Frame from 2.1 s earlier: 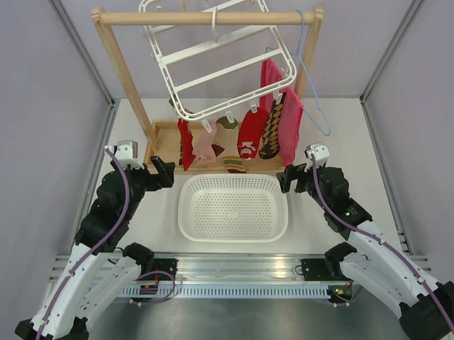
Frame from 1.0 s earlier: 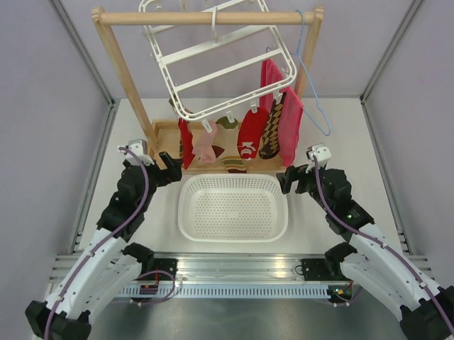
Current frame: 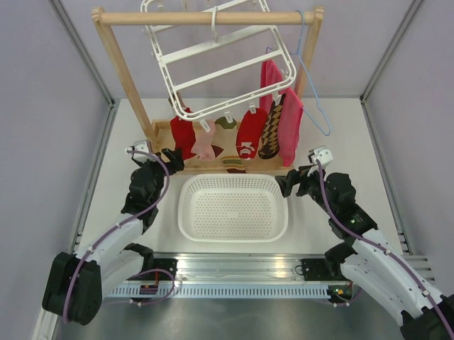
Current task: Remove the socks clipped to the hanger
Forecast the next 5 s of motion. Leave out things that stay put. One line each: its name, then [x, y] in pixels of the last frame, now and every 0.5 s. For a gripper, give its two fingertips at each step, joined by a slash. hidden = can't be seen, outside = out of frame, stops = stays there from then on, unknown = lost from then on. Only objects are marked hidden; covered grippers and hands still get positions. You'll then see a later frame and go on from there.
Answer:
striped beige sock: [183, 130] [182, 131] [180, 132] [180, 131] [181, 131] [179, 131] [171, 131] [168, 135] [176, 149] [177, 154] [178, 161]
red patterned sock: [184, 135] [181, 137] [186, 131] [186, 132] [186, 132] [184, 135] [183, 142] [183, 143] [193, 145] [203, 148] hidden
pale pink sock: [204, 142] [202, 142] [201, 142] [201, 142] [201, 142] [201, 142] [199, 142] [200, 143] [208, 142] hidden [238, 137]
robot's left gripper: [160, 152]/[180, 148] [146, 160]/[166, 155] [146, 165]/[167, 160] [156, 151]/[177, 148] [164, 141]/[184, 141] [173, 131]/[182, 131] [178, 129]/[178, 129] [180, 145]/[180, 145] [181, 160]/[181, 160] [179, 165]/[179, 165] [177, 166]/[177, 166]
robot's right gripper: [276, 176]/[298, 168] [275, 176]/[296, 167] [275, 177]/[296, 168] [275, 177]/[296, 168] [272, 178]/[293, 169] [272, 178]/[293, 168] [271, 179]/[292, 169] [257, 179]/[278, 167] [204, 174]/[228, 156] [161, 141]/[191, 125] [157, 130]/[187, 120]

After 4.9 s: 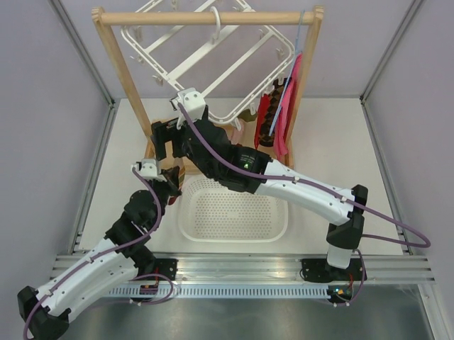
striped beige sock: [177, 161] [179, 161] [181, 161] [183, 161] [183, 161] [183, 162] [184, 180] [182, 181] [190, 186] [205, 196] [211, 206]
red patterned sock: hidden [209, 154] [218, 148] [228, 144] [233, 144] [227, 145] [227, 145] [227, 146] [219, 145] [206, 145] [205, 149]
pale pink sock: [238, 137] hidden [243, 137] [247, 137] [247, 137] [248, 135] [251, 135] [246, 138] [238, 140] [230, 142] [231, 145]
robot's left gripper: [177, 166]/[177, 166] [176, 167]/[176, 167] [176, 167]/[176, 167] [179, 168]/[179, 168] [179, 168]/[179, 168] [180, 168]/[180, 168] [180, 170]/[180, 170] [178, 169]/[178, 169] [187, 172]/[187, 172] [212, 187]/[212, 187] [213, 197]/[213, 197]
robot's right gripper: [153, 135]/[183, 123] [163, 122]/[194, 115] [166, 117]/[197, 113] [173, 108]/[204, 107] [180, 103]/[200, 103] [194, 101]/[195, 101] [193, 100]/[195, 100] [175, 122]/[199, 117] [208, 162]/[230, 153] [258, 161]/[283, 158] [277, 159]/[301, 159]

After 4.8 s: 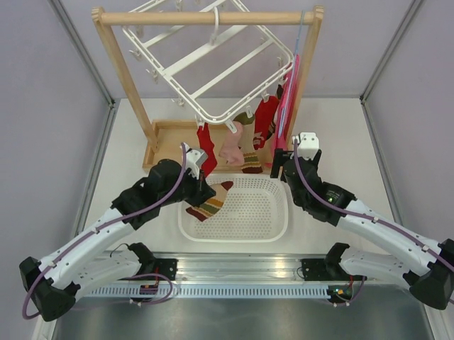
striped beige sock: [209, 200] [213, 216] stops
robot's left gripper: [215, 193]/[215, 193] [198, 193]/[219, 202] [176, 180]/[200, 183] [186, 177]/[207, 178] [198, 169]/[218, 170] [202, 167]/[223, 168] [204, 161]/[224, 163] [213, 161]/[213, 161] [215, 165]/[215, 165] [209, 167]/[209, 167] [207, 167]/[207, 167]
robot's right gripper: [276, 159]/[300, 159] [278, 159]/[302, 160] [279, 160]/[303, 161] [280, 162]/[304, 163] [280, 163]/[303, 164] [279, 162]/[302, 163] [278, 162]/[301, 163] [277, 163]/[300, 164] [254, 165]/[275, 162] [213, 145]/[238, 140] [199, 146]/[226, 140]

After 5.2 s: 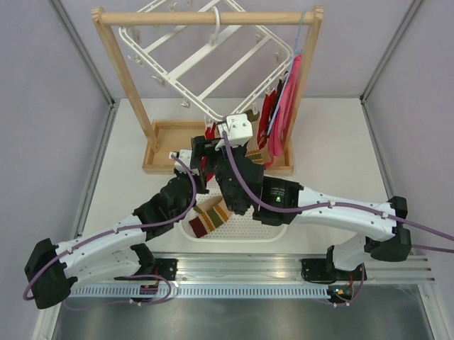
red patterned sock: [209, 154] [207, 155] [206, 156] [206, 156] hidden [214, 190] [210, 186] [206, 200] [222, 213] [249, 207] [258, 210]
pale pink sock: hidden [240, 142] [240, 141] [240, 140] [242, 141] [256, 136] hidden [243, 139] [241, 142] [245, 140] [245, 141]
robot's left gripper: [207, 168]/[207, 168] [206, 167]/[206, 167] [206, 167]/[206, 167] [209, 169]/[209, 169] [210, 170]/[210, 170] [209, 176]/[209, 176] [206, 175]/[206, 175] [203, 186]/[203, 186] [223, 201]/[223, 201] [247, 199]/[247, 199] [232, 190]/[254, 198]
robot's right gripper: [194, 137]/[222, 133] [195, 131]/[224, 130] [197, 122]/[223, 122] [202, 114]/[224, 116] [212, 114]/[217, 115] [205, 111]/[235, 114] [206, 123]/[236, 123] [227, 155]/[254, 150] [289, 149]/[317, 155] [301, 149]/[327, 156] [303, 150]/[328, 157]

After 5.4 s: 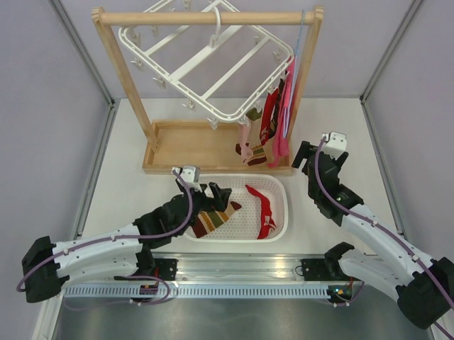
pale pink sock: [245, 142] [244, 141] [239, 140] [241, 140] [245, 144] [242, 144] [240, 147] hidden hidden [228, 149] [227, 149]
robot's left gripper: [207, 184]/[230, 188] [215, 167]/[238, 172] [224, 147]/[249, 152] [236, 147]/[236, 147] [246, 156]/[246, 156] [241, 157]/[241, 157] [232, 156]/[232, 156] [230, 158]/[230, 158] [230, 161]/[230, 161] [233, 164]/[233, 164] [225, 166]/[225, 166]
robot's right gripper: [302, 151]/[327, 157] [300, 151]/[324, 157] [299, 150]/[323, 156] [301, 149]/[325, 156] [305, 149]/[329, 154] [264, 142]/[292, 140] [237, 128]/[269, 124] [219, 128]/[253, 120] [216, 131]/[251, 126] [224, 120]/[257, 118] [221, 137]/[252, 133]

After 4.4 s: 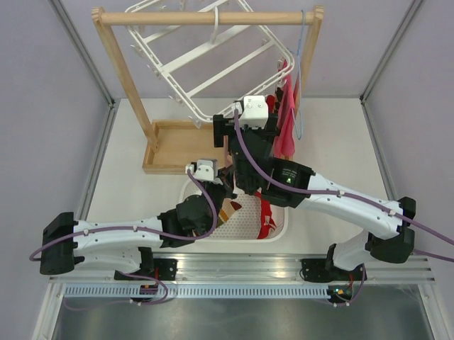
pale pink sock: [228, 149] [227, 149] [226, 150] [235, 153] [242, 155] [241, 153] [243, 152] [243, 151] [244, 148] [243, 151] [243, 153]
robot's left gripper: [233, 164]/[233, 164] [225, 165]/[225, 165] [229, 169]/[229, 169] [234, 165]/[234, 165] [245, 169]/[245, 169] [245, 169]/[245, 169] [245, 171]/[247, 171] [216, 164]/[241, 166] [228, 138]/[257, 141] [224, 124]/[253, 124] [219, 121]/[247, 119]
robot's right gripper: [225, 119]/[258, 118] [221, 135]/[252, 131] [224, 164]/[250, 155] [238, 184]/[261, 169] [238, 183]/[260, 167] [237, 181]/[253, 168] [246, 172]/[246, 172] [247, 172]/[247, 172] [249, 167]/[249, 167] [244, 172]/[244, 172] [242, 175]/[242, 175]

